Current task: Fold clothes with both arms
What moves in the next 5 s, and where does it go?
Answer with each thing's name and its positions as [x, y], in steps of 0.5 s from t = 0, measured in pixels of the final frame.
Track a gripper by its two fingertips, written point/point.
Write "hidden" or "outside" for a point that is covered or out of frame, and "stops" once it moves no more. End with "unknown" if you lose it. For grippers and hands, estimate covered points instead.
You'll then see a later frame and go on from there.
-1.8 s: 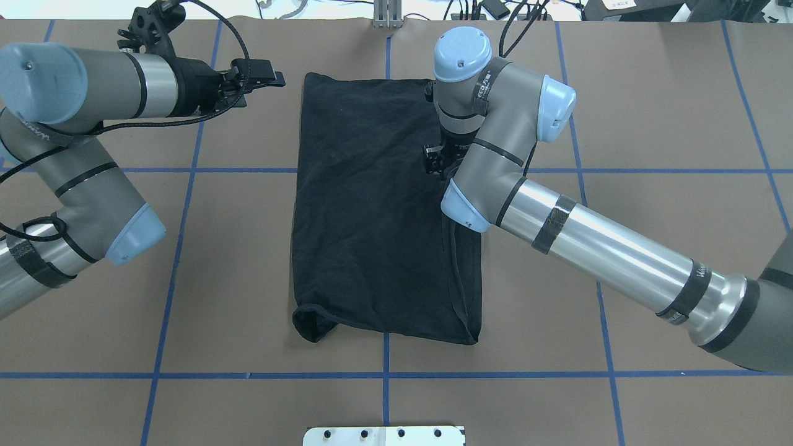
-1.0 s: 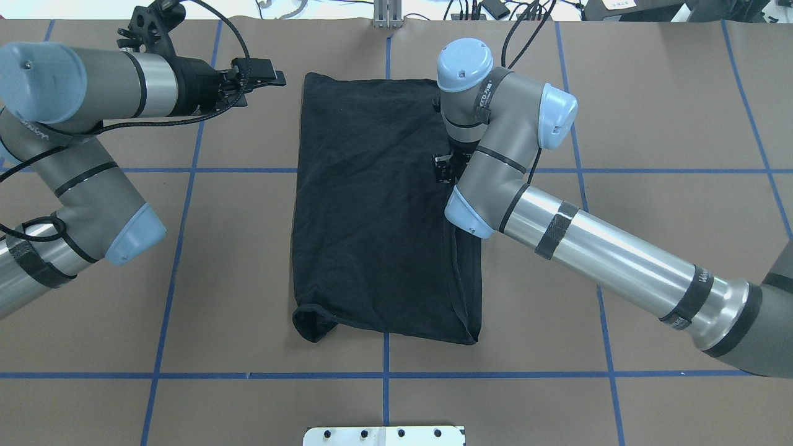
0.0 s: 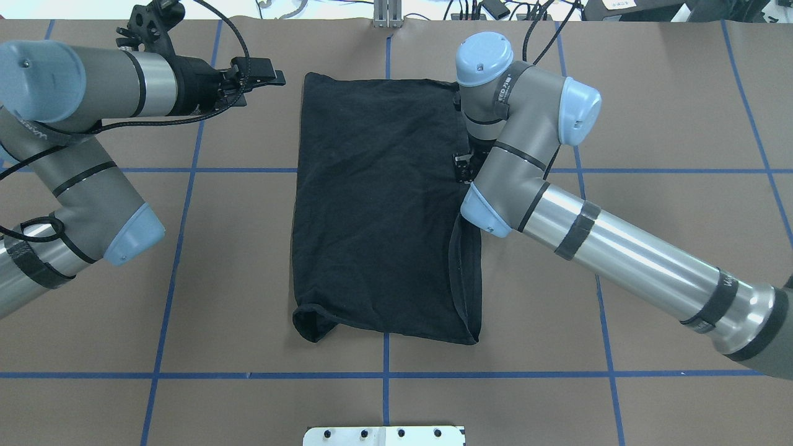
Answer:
black T-shirt: [384, 208] [384, 208] [384, 208] [384, 208] [384, 208] [384, 208] [386, 209] [399, 213] [408, 216] stops
robot's left gripper: [246, 98]/[282, 79] [244, 99]/[281, 80] [236, 102]/[275, 83] [228, 109]/[269, 90] [227, 113]/[268, 94] [229, 113]/[270, 94] [231, 113]/[272, 94] [232, 113]/[273, 94] [231, 115]/[272, 96] [242, 165]/[282, 146] [277, 250]/[315, 226]
robot's right gripper: [476, 187]/[516, 176] [466, 182]/[511, 170] [451, 178]/[498, 166] [442, 216]/[486, 201] [444, 243]/[487, 227] [447, 252]/[490, 236] [461, 250]/[503, 234] [491, 248]/[534, 231] [497, 242]/[543, 225] [488, 230]/[539, 216] [483, 216]/[536, 207]

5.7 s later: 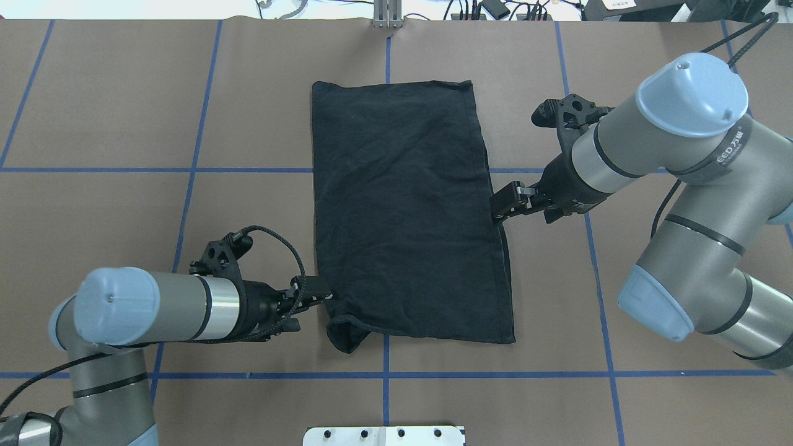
robot's left gripper: [300, 321]/[336, 296] [316, 343]/[353, 321] [323, 348]/[358, 327] [329, 342]/[359, 324] [344, 320]/[348, 318] [335, 303]/[336, 302] stops
robot's right gripper: [495, 220]/[543, 218] [496, 221]/[544, 220] [496, 221]/[544, 220] [495, 221]/[544, 220] [495, 222]/[544, 222] [481, 236]/[529, 237] [439, 267]/[484, 278] [446, 278]/[491, 292] [455, 291]/[499, 305] [453, 308]/[499, 321] [450, 312]/[495, 325]

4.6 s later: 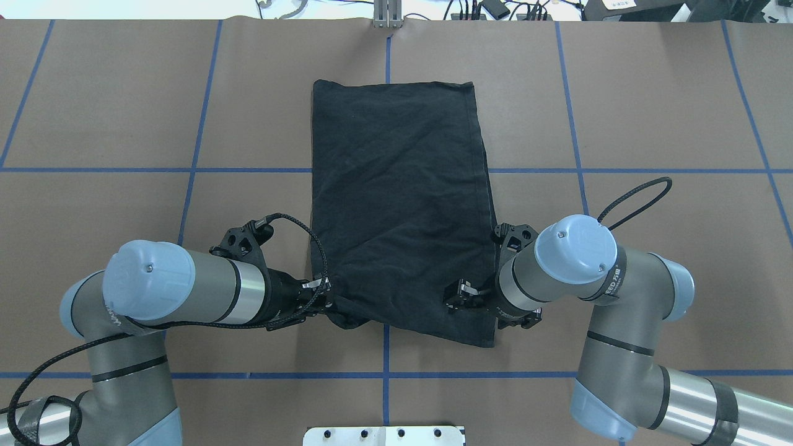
black T-shirt: [403, 211] [403, 211] [402, 210] [402, 210] [401, 209] [401, 212] [403, 220] [406, 228] [408, 230] [409, 214] [410, 198]
robot's left gripper: [332, 307]/[334, 306] [333, 307]/[334, 306] [333, 307]/[334, 306] [334, 306]/[335, 306] [334, 306]/[335, 305] [334, 304]/[336, 303] [326, 317]/[328, 316] [318, 341]/[319, 340] [330, 305]/[332, 304] [355, 207]/[357, 205] [335, 161]/[336, 159]
robot's right gripper: [453, 309]/[498, 323] [449, 312]/[494, 324] [448, 311]/[492, 324] [457, 314]/[480, 321] [465, 315]/[467, 315] [456, 315]/[459, 316] [452, 346]/[455, 347] [471, 347]/[474, 349] [483, 279]/[486, 281] [470, 228]/[473, 229] [465, 178]/[468, 180]

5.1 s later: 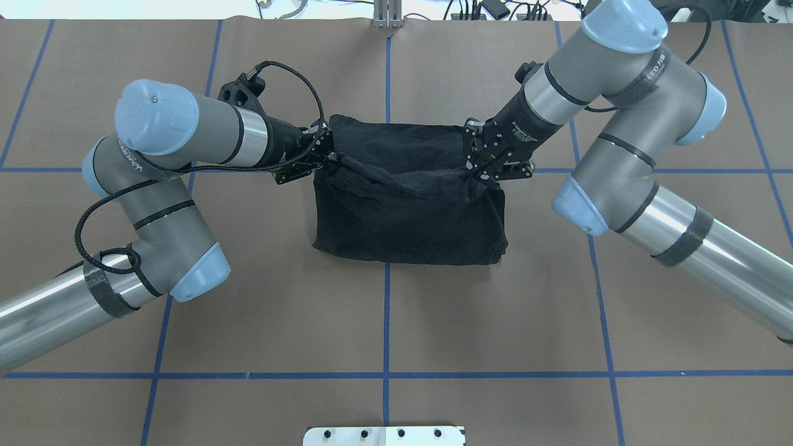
robot's left gripper: [334, 156]/[336, 155] [334, 142]/[335, 140] [324, 136]/[325, 135] [327, 134]/[328, 132] [332, 134]/[338, 127] [319, 134]/[345, 106] [299, 116]/[328, 83] [259, 117]/[289, 85] [248, 123]/[279, 93] stops
robot's right gripper: [465, 166]/[468, 168] [464, 142]/[466, 144] [466, 137]/[468, 138] [475, 133]/[477, 135] [471, 131]/[474, 133] [456, 109]/[485, 132] [415, 120]/[453, 146] [411, 146]/[451, 163] [430, 147]/[470, 159] [461, 129]/[501, 138] [483, 107]/[523, 115]

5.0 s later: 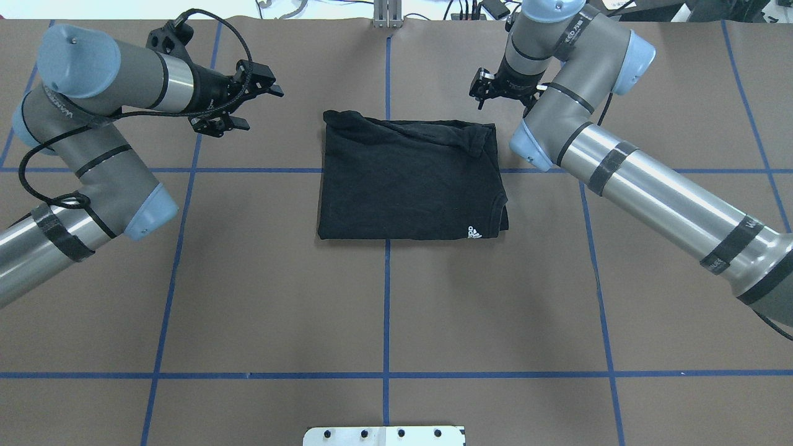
robot's left gripper: [249, 123]/[280, 93] [193, 111]/[229, 94] [58, 92]/[98, 89] outside outside outside outside outside outside outside outside
robot's right gripper: [482, 107]/[523, 116] [517, 67]/[560, 72] [594, 68]/[640, 68] [705, 95]/[751, 88] [789, 94]/outside outside outside outside outside outside outside

